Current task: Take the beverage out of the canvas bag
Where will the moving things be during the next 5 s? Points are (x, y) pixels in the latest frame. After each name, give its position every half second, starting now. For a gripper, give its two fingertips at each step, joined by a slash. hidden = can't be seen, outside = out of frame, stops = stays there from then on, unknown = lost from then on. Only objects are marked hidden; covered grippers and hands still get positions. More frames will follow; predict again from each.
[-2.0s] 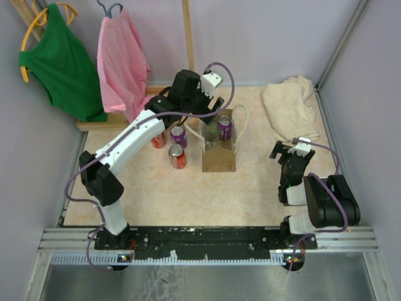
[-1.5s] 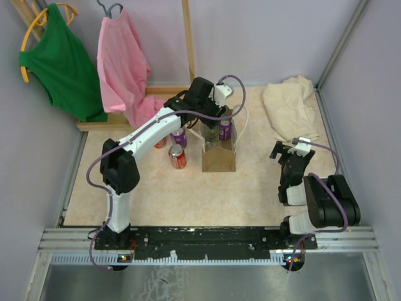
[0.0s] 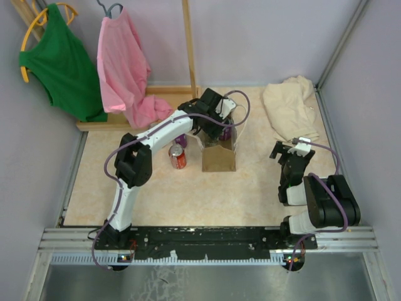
clear glass bottle: (211, 132) (211, 132) (210, 132) (207, 132) (207, 129) (195, 113) (182, 97) (168, 91) (148, 124) (148, 149) (153, 152)
robot's left gripper: (206, 124)/(217, 136) (207, 125)/(217, 136) (207, 124)/(217, 135) (203, 126)/(213, 136) (204, 121)/(214, 131) (204, 107)/(215, 118) (193, 91)/(206, 103) (151, 84)/(167, 92) (138, 120)/(155, 126) (139, 145)/(155, 149) (145, 147)/(160, 150)

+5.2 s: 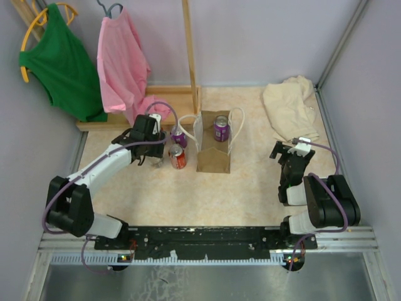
robot's left gripper: (145, 149)/(161, 151) (143, 147)/(162, 150) (141, 134)/(162, 137) (151, 96)/(172, 105) (207, 100)/(215, 109) (214, 111)/(223, 121) (211, 116)/(224, 128) (212, 118)/(225, 130) (214, 121)/(227, 133) (218, 124)/(225, 131) (216, 123)/(226, 130)

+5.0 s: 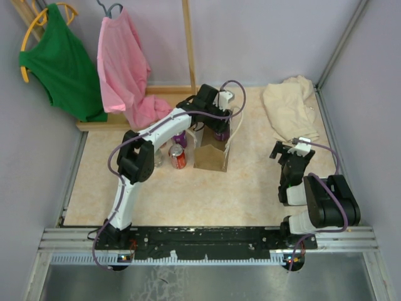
purple soda can: (221, 129) (212, 114) (197, 102) (158, 118) (153, 161) (161, 167) (165, 172) stops
robot's left gripper: (216, 122)/(226, 130) (214, 100)/(225, 108) (191, 92)/(205, 101) (143, 109)/(161, 116) (142, 159)/(158, 164) (152, 163)/(167, 165) (155, 168)/(170, 170) (156, 171)/(171, 172) (152, 169)/(173, 170) (142, 143)/(165, 143) (102, 134)/(126, 126)

